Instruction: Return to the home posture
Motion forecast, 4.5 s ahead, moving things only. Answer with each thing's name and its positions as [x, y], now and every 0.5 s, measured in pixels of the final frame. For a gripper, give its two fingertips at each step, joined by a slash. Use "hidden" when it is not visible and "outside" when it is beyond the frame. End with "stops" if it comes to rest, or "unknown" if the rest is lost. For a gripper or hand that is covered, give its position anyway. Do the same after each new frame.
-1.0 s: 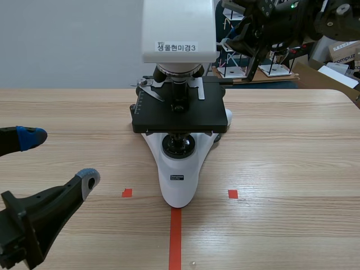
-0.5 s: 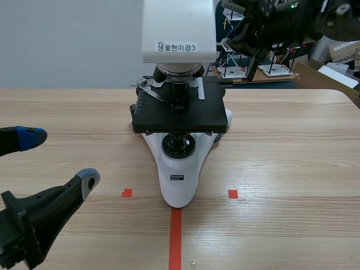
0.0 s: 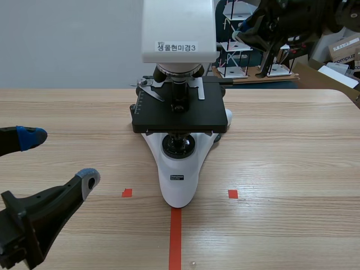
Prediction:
robot's right gripper: [242, 32]/[242, 32] [286, 21]/outside [333, 69]/outside [328, 145]/outside [300, 176]/outside [286, 178]/[346, 149] stops

